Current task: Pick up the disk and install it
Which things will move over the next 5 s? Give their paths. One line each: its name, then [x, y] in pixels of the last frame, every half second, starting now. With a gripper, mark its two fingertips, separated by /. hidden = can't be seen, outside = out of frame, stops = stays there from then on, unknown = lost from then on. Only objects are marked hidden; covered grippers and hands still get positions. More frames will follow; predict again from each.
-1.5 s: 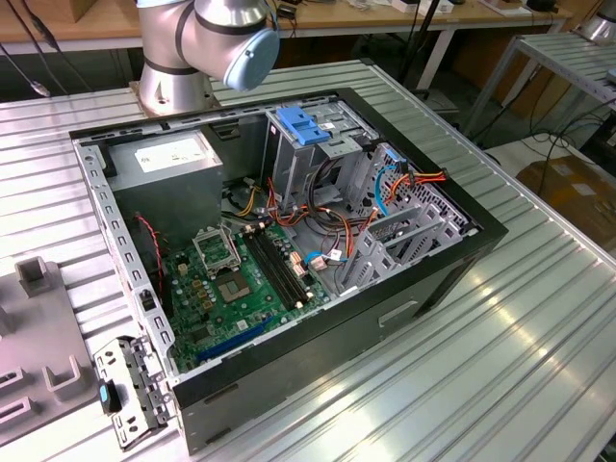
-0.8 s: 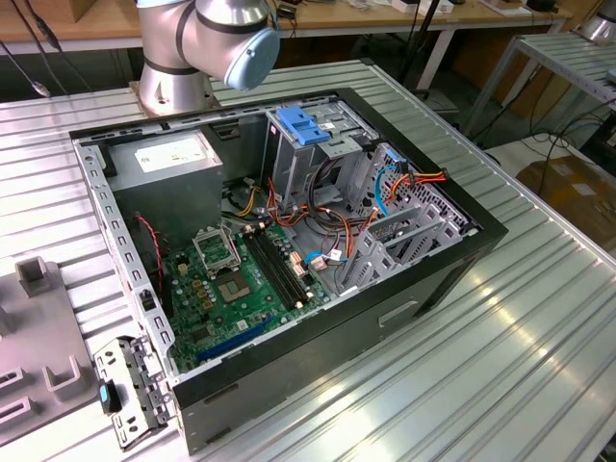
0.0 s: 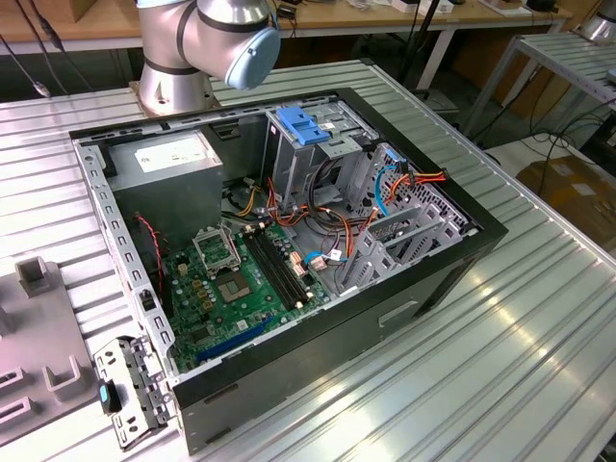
hard disk in blue caddy: hidden hidden hidden hidden hidden hidden hidden [1, 87] [4, 83] [12, 80] [21, 80]

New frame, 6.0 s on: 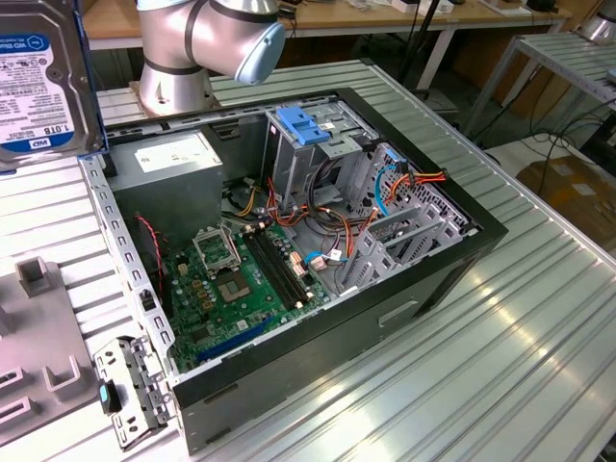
hard disk in blue caddy: [37, 84] [51, 82] [65, 80] [80, 77] [109, 75] [139, 72] [159, 69] [168, 70] [173, 72] [179, 74] [186, 75]
gripper: outside outside [2, 32]/[9, 49] [27, 30]/[35, 47] [59, 28]/[69, 44] [93, 26]/[103, 42] [120, 25]/[131, 40] [131, 26]/[142, 40] [136, 29]/[147, 44] [141, 31]/[153, 46] [151, 34]/[162, 48]

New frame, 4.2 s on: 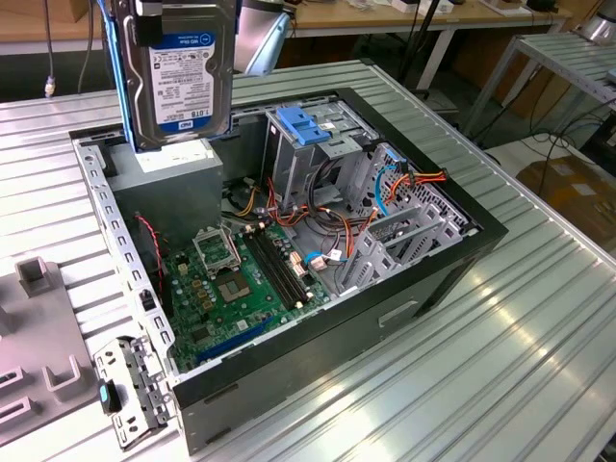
hard disk in blue caddy: [175, 73] [182, 75] [190, 75] [198, 75] [199, 75] [199, 75] [200, 76] [202, 78] [205, 82] [209, 86] [213, 91]
gripper: [138, 30]/[149, 45] [145, 33]/[156, 48] [155, 34]/[166, 49] [165, 34]/[176, 49] [166, 34]/[177, 49] [166, 34]/[177, 49] [166, 34]/[178, 49] [168, 37]/[180, 52] [171, 41]/[183, 56] [174, 44]/[186, 60] [177, 48]/[189, 64]

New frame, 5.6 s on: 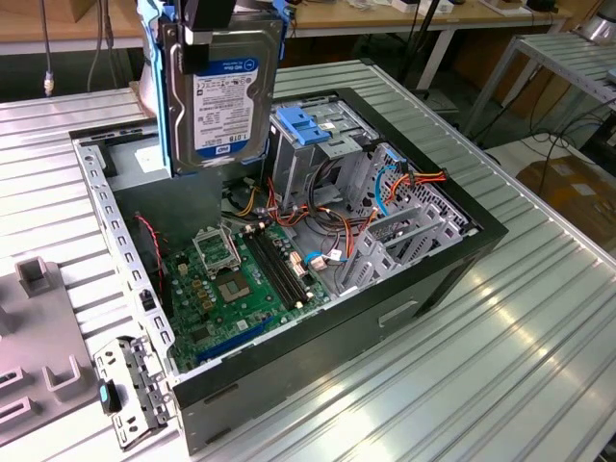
hard disk in blue caddy: [218, 96] [222, 101] [230, 104] [239, 106] [245, 108] [252, 111] [258, 113] [265, 116] [270, 117] [277, 116] [284, 115]
gripper: [181, 54]/[194, 71] [186, 60]/[199, 77] [192, 66]/[206, 83] [202, 66]/[216, 83] [213, 65]/[228, 82] [221, 67]/[236, 84] [227, 72]/[242, 90] [230, 76]/[246, 94] [237, 78]/[252, 96] [245, 77]/[260, 95] [252, 77]/[268, 94]

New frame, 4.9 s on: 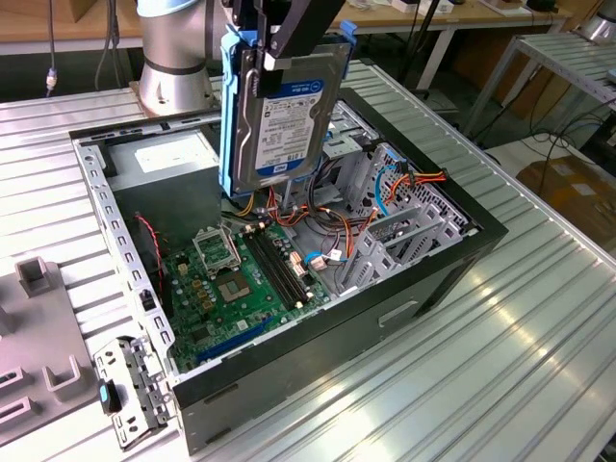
hard disk in blue caddy: [283, 115] [286, 115] [287, 115] [288, 116] [292, 121] [300, 128] [320, 130] [334, 129] [342, 128] [349, 127] [356, 127]
gripper: [251, 77]/[267, 94] [256, 76]/[271, 94] [256, 76]/[272, 94] [256, 76]/[272, 94] [258, 79]/[274, 96] [267, 89]/[284, 107] [283, 93]/[301, 112] [304, 92]/[322, 110] [313, 92]/[331, 110] [325, 92]/[343, 109] [332, 91]/[350, 108]

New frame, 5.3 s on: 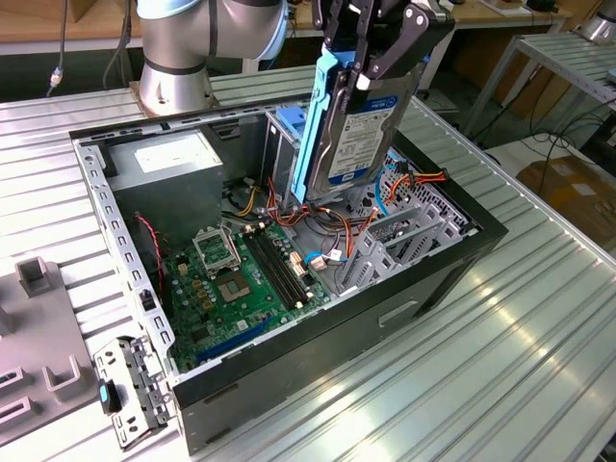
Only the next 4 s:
hard disk in blue caddy: [360, 126] [372, 134] [382, 136] [391, 134] [394, 138] [398, 142] [402, 146] [405, 150] [415, 154]
gripper: [334, 92]/[352, 109] [347, 104]/[366, 122] [360, 103]/[379, 120] [370, 101]/[389, 118] [370, 101]/[389, 118] [370, 101]/[389, 118] [372, 102]/[390, 119] [386, 116]/[405, 133] [404, 124]/[423, 140]

